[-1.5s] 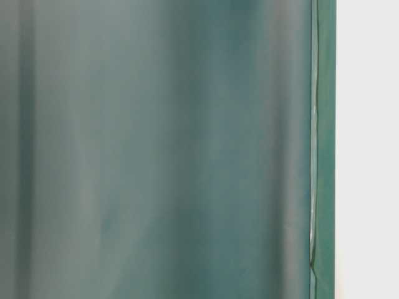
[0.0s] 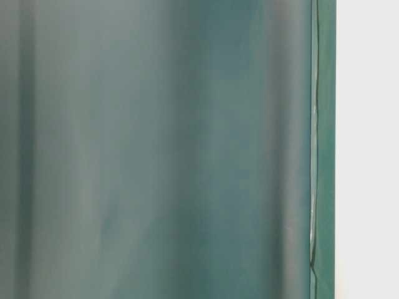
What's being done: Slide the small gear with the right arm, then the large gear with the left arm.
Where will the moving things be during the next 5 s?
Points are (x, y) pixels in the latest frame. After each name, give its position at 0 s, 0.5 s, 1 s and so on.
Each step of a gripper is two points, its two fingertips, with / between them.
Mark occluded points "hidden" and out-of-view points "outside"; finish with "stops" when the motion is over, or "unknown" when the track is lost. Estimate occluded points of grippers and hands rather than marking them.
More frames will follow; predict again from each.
small blue gear: hidden hidden hidden hidden hidden hidden (373, 88) (374, 237) (377, 272) (377, 268) (377, 229)
right gripper: outside outside outside outside outside outside (355, 90)/(355, 85) (354, 240)/(354, 235) (358, 280)/(358, 273) (359, 275)/(359, 269) (361, 232)/(360, 227)

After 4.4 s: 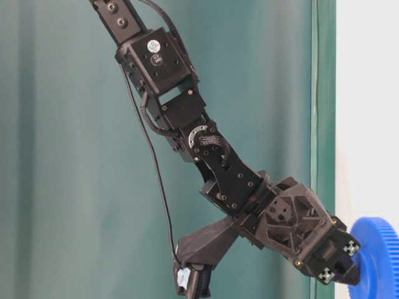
small blue gear: (377, 272) (378, 249) (376, 127) (374, 28) (369, 6) (365, 2) hidden hidden hidden hidden hidden
right gripper: (358, 280)/(358, 273) (361, 254)/(360, 248) (361, 127)/(360, 123) (360, 42)/(360, 37) outside outside outside outside outside outside outside

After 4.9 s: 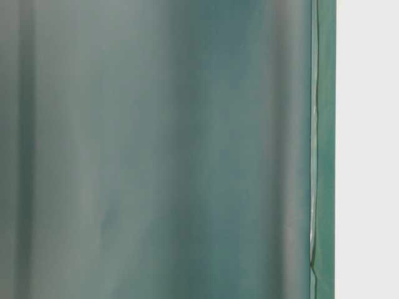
large blue gear: hidden hidden hidden hidden hidden hidden hidden hidden hidden (367, 106) (373, 29)
left gripper: outside outside outside outside outside outside outside outside outside (347, 106)/(348, 110) (355, 18)/(356, 24)

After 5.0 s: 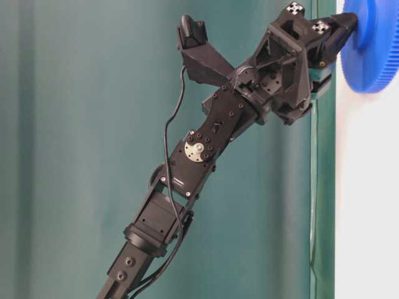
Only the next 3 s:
large blue gear: (373, 27) (373, 27) (374, 42) (373, 123) (369, 253) (367, 295) (363, 297)
left gripper: (355, 16)/(356, 22) (355, 17)/(356, 22) (356, 33)/(358, 38) (354, 117)/(355, 122) (350, 223)/(350, 228) outside outside

